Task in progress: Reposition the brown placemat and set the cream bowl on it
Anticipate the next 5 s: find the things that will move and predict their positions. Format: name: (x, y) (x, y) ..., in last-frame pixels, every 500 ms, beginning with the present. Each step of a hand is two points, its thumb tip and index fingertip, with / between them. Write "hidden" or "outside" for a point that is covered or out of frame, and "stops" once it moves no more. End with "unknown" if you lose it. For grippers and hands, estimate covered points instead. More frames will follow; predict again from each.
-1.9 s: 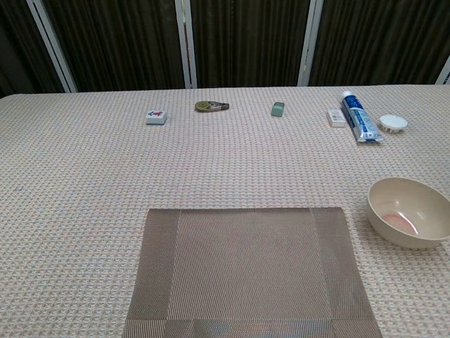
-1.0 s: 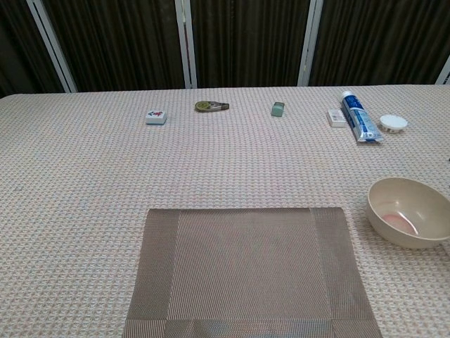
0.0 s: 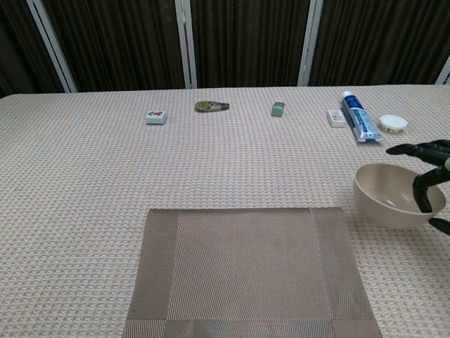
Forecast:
cream bowl: (399, 196) (427, 101) (449, 101) (449, 125) (449, 135) (449, 141) stops
left robot hand: outside outside outside outside outside (15, 113)/(13, 88) (68, 306)/(98, 302) (85, 333)/(112, 332) (110, 337)/(134, 337) (127, 337)/(149, 337) (136, 337)/(155, 337)
right robot hand: (430, 221)/(427, 211) (449, 120)/(449, 109) outside outside outside outside outside outside outside outside outside

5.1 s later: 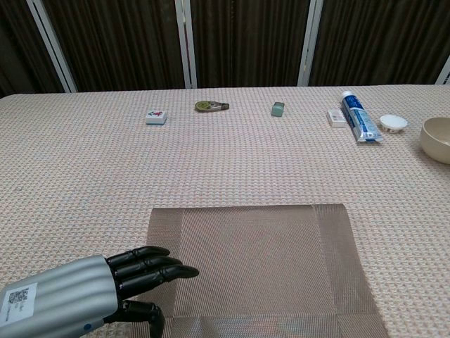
brown placemat: (254, 270) (256, 269) (258, 267) (258, 267) (259, 266) (259, 265) (255, 268) (255, 224) (243, 183) (244, 188) (244, 189)
left robot hand: (137, 337)/(156, 337) (142, 337)/(161, 335) (145, 337)/(164, 337) (146, 337)/(166, 337) (149, 333)/(161, 336) (162, 308)/(168, 312) (198, 177)/(205, 177) (118, 126)/(124, 121) (56, 123)/(61, 95) (17, 123)/(21, 43) outside

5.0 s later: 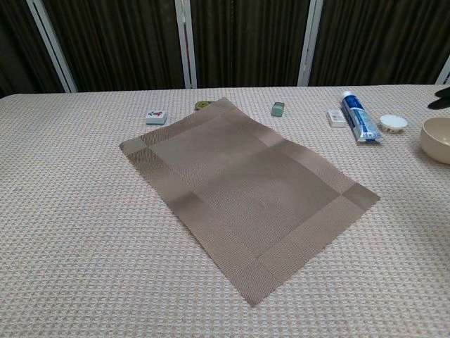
brown placemat: (244, 189) (244, 189) (244, 189) (244, 189) (241, 187) (239, 185) (239, 184) (239, 183) (239, 184) (255, 195) (301, 212)
right robot hand: (449, 180)/(449, 137) (406, 196)/(373, 156) (383, 209)/(344, 174) (369, 211)/(333, 178) (360, 205)/(327, 173) (353, 195)/(327, 166) (351, 192)/(330, 171) (350, 187)/(341, 179) (349, 185)/(346, 182) (379, 192)/(375, 188) (429, 191)/(427, 187)

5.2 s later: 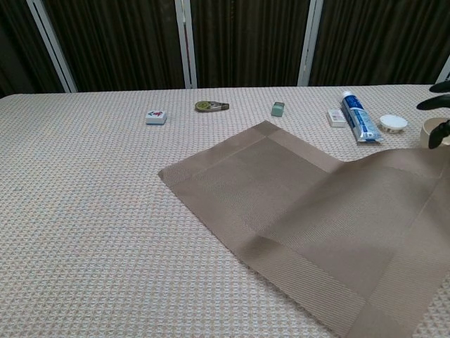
brown placemat: (329, 220) (323, 203) (318, 207) (316, 208) (316, 208) (316, 208) (316, 208) (315, 209) (312, 210) (298, 220) (276, 235)
left robot hand: outside outside outside outside (114, 184)/(141, 151) (142, 193)/(168, 162) (158, 192)/(179, 169) (162, 195)/(184, 179) (162, 195)/(175, 184) (146, 211)/(157, 201) (116, 242)/(131, 232)
right robot hand: (449, 184)/(449, 180) (449, 147)/(393, 100) outside outside outside outside outside outside outside outside outside

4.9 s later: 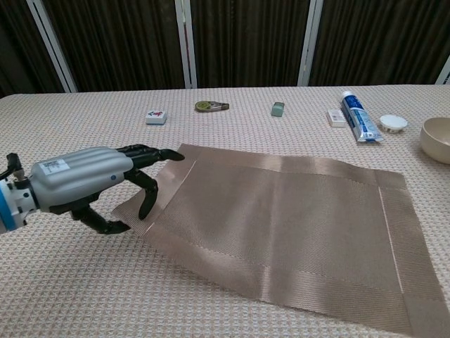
cream bowl: (449, 141) (449, 141) (449, 141) (449, 141) (449, 141) (449, 141) (449, 141) (449, 137) (437, 125) (381, 133) (283, 182)
brown placemat: (284, 231) (243, 254) (231, 258) stops
left robot hand: (129, 227)/(142, 218) (66, 303)/(89, 290) (46, 323)/(72, 307) (31, 319)/(120, 235) outside outside outside outside outside outside outside
right robot hand: outside outside outside outside outside outside outside (449, 156)/(449, 144) (448, 148)/(447, 136) (402, 159)/(401, 147) (318, 201)/(315, 195)

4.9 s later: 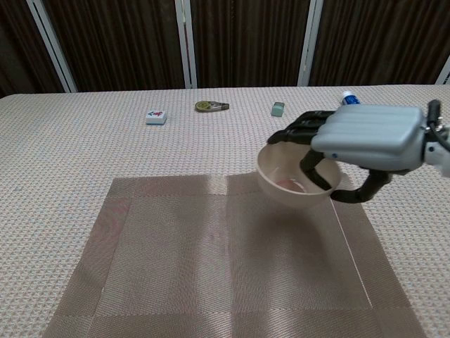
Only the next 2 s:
cream bowl: (298, 174) (222, 213) (224, 219) stops
right robot hand: (332, 195)/(329, 188) (262, 227)/(258, 223) (286, 233)/(191, 188) (415, 144)/(342, 52) outside

